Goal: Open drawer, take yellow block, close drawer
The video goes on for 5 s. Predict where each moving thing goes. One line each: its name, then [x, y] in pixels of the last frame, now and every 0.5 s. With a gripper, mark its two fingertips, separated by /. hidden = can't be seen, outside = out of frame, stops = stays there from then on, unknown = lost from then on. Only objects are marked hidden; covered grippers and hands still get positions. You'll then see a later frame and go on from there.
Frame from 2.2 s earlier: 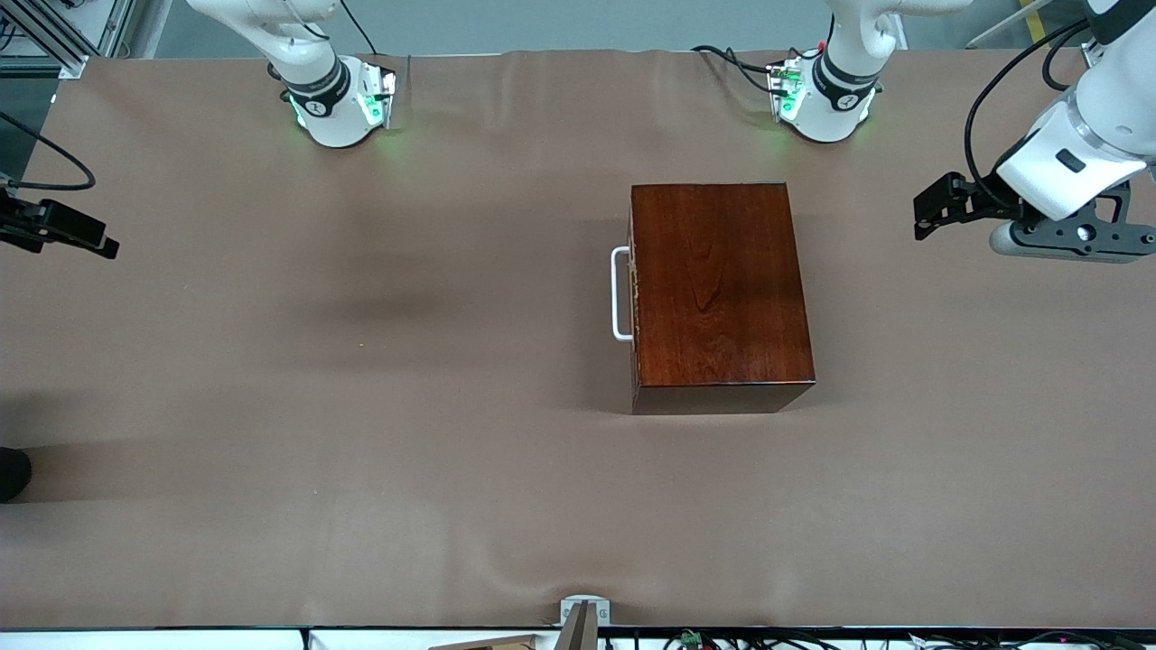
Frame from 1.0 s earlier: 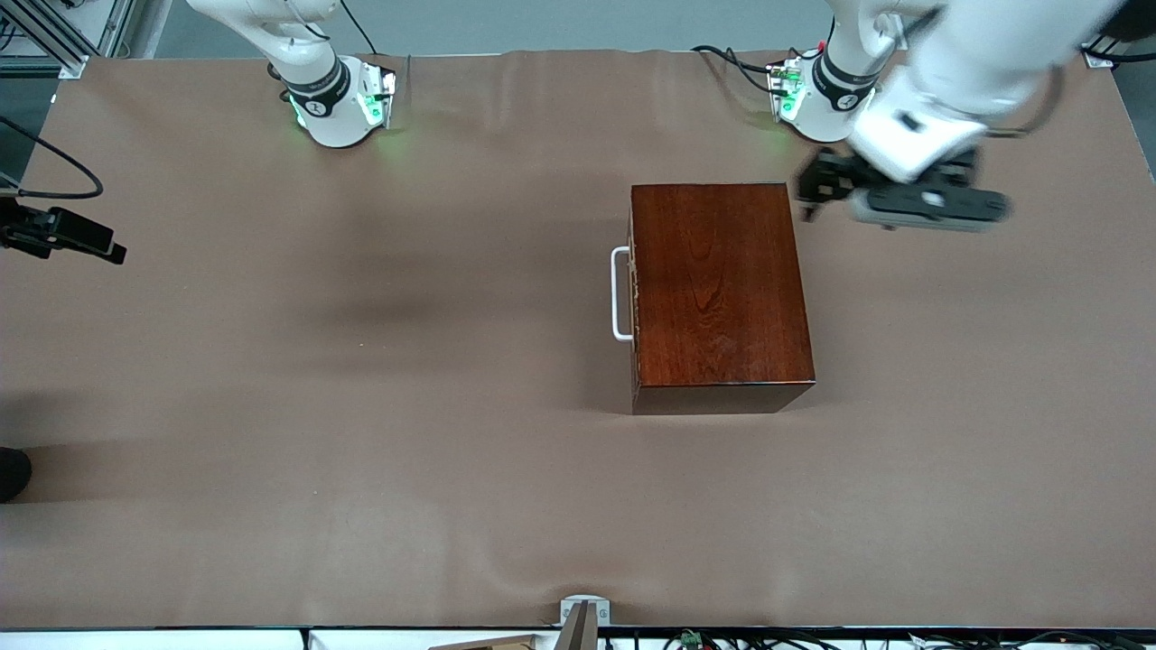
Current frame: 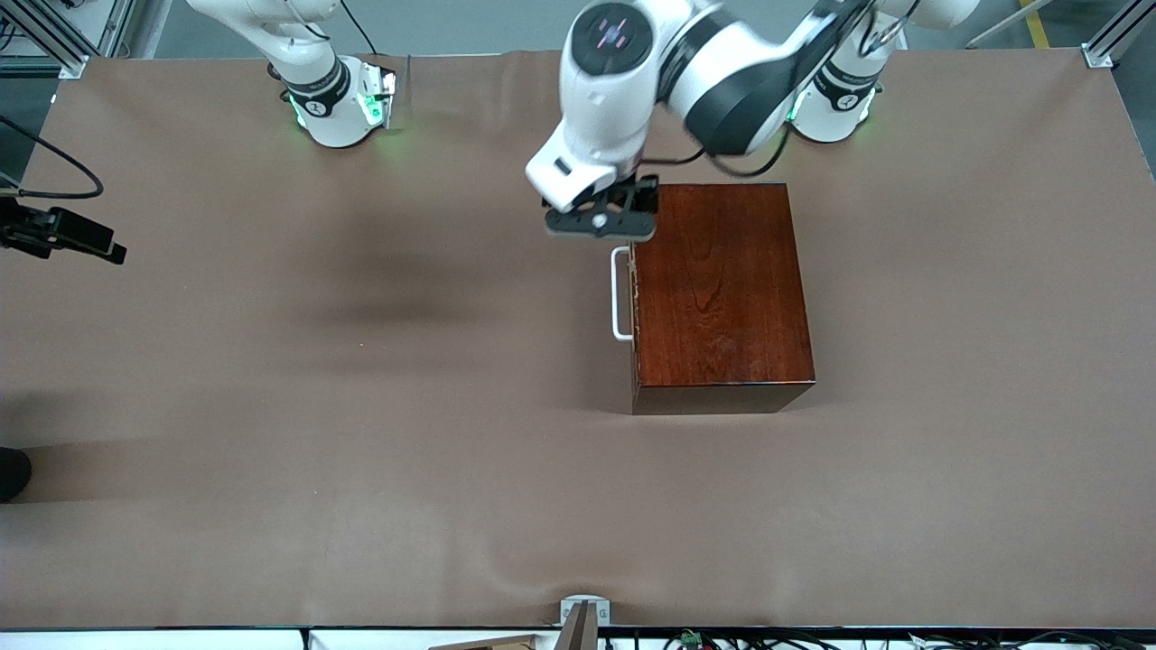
wooden drawer with white handle: [699, 294] [699, 294] [699, 294] [699, 294] [698, 294] [695, 294] [690, 295] [683, 296] [674, 296] [658, 296] [642, 296]
robot's left gripper: [566, 216]/[627, 220] [557, 250]/[611, 253] [566, 264]/[617, 267] [575, 278]/[624, 277] [571, 282]/[620, 279] [569, 286]/[617, 284] [557, 286]/[606, 283] [554, 288]/[603, 285] [538, 291]/[588, 291] [517, 287]/[567, 289] [507, 287]/[558, 291]
robot's right gripper: [53, 252]/[121, 257] [53, 252]/[121, 257] [53, 252]/[121, 257] [53, 252]/[121, 257] [53, 252]/[121, 257] [53, 252]/[121, 257] [53, 252]/[122, 257] [56, 258]/[124, 263] [68, 264]/[135, 268] [105, 281]/[170, 283] [127, 291]/[188, 290]

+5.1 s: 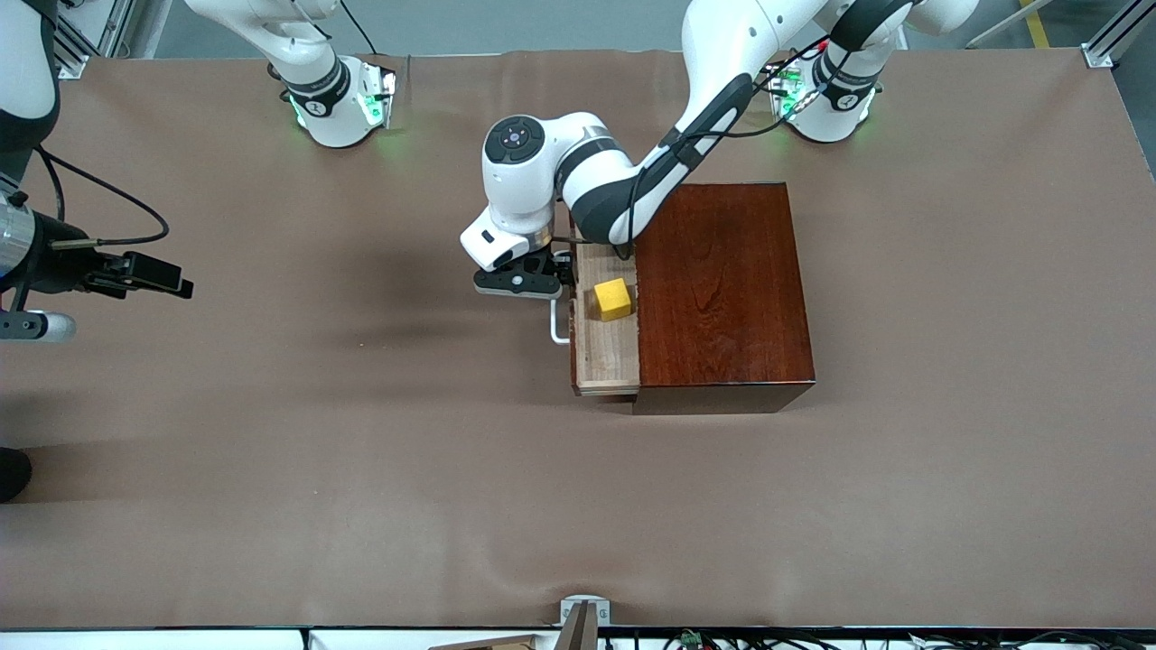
wooden drawer with white handle: [639, 296] [625, 296] [612, 296] stops
yellow block: [612, 298] [598, 298] [585, 298] stops
robot's left gripper: [504, 287]/[554, 291] [497, 286]/[547, 291] [476, 280]/[526, 289] [475, 290]/[530, 296] [626, 254]/[694, 264] [817, 216]/[894, 231] [891, 242]/[966, 250] [925, 257]/[999, 261] [945, 262]/[1019, 267] stops
robot's right gripper: [128, 291]/[189, 291] [133, 294]/[194, 293] [154, 293]/[215, 294] [177, 287]/[236, 298] [223, 278]/[278, 301] [310, 271]/[358, 307] [442, 276]/[473, 324] [541, 278]/[557, 329] [579, 263]/[588, 314] [585, 267]/[595, 316] [583, 280]/[593, 323]

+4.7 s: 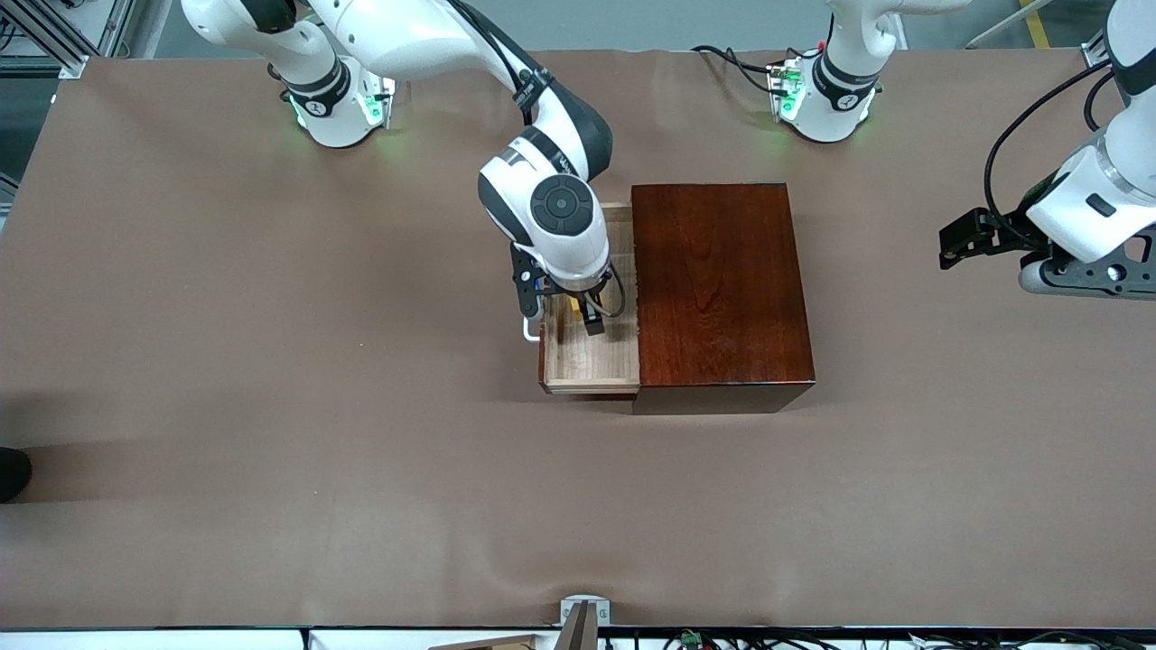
yellow block: [585, 298] [584, 303] [577, 310] [523, 302] [432, 327] [338, 362] [292, 378] [267, 386] [272, 392] stops
robot's left gripper: [946, 263]/[1021, 268] [945, 263]/[1020, 268] [945, 264]/[1021, 269] [941, 263]/[1016, 269] [894, 255]/[969, 267] [852, 242]/[926, 261] [676, 154]/[733, 197] [541, 171]/[558, 229] [496, 235]/[502, 289] [507, 270]/[506, 319] [523, 277]/[522, 326]
robot's right gripper: [584, 273]/[595, 321] [585, 293]/[592, 321] [585, 301]/[590, 330] [533, 287]/[544, 318] [421, 318]/[440, 346] [320, 355]/[345, 375] [281, 370]/[307, 381] [253, 379]/[281, 383] [263, 388]/[290, 391] [268, 392]/[294, 395] [254, 388]/[299, 393]

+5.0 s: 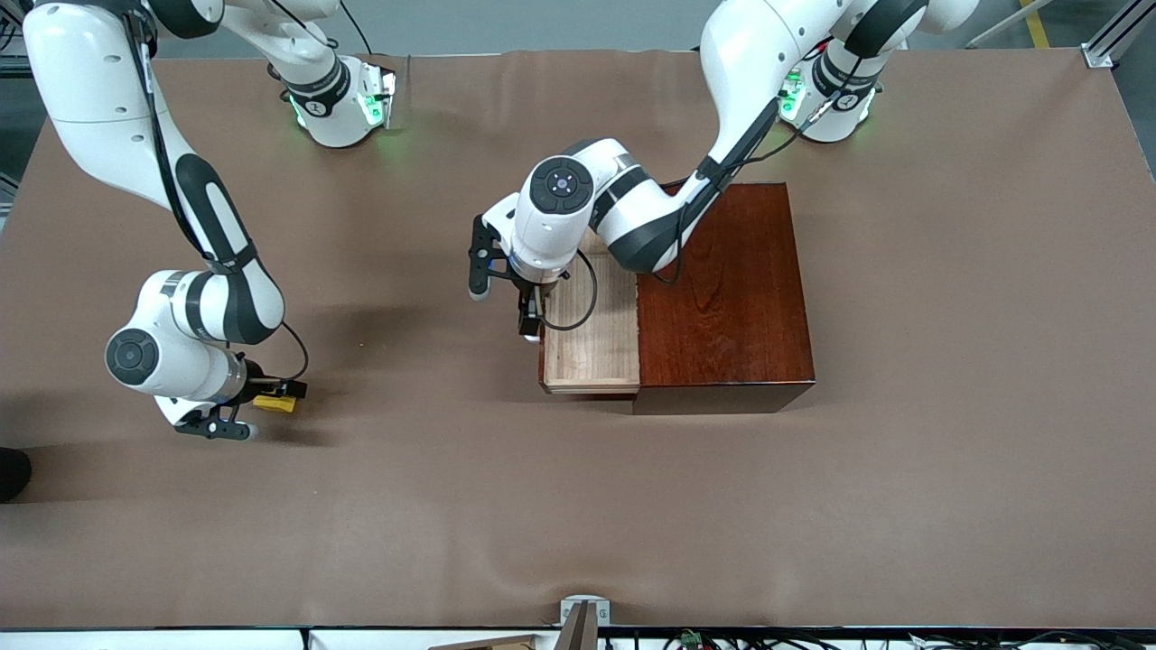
wooden drawer with white handle: [612, 296] [618, 296] [653, 296] [694, 295] stops
robot's left gripper: [525, 277]/[523, 326] [540, 273]/[537, 322] [576, 273]/[571, 322] [627, 281]/[627, 331] [622, 285]/[627, 335] [603, 280]/[647, 314] [706, 289]/[780, 301] [853, 243]/[933, 245] [946, 234]/[1021, 235] [966, 268]/[1040, 266] [959, 270]/[1034, 269]
robot's right gripper: [254, 387]/[299, 393] [237, 385]/[284, 389] [213, 368]/[267, 370] [171, 312]/[233, 311] [104, 254]/[174, 254] [80, 229]/[153, 228] [73, 234]/[145, 233] [72, 234]/[144, 234] [72, 234]/[144, 234] [75, 234]/[149, 233] [80, 233]/[154, 232]

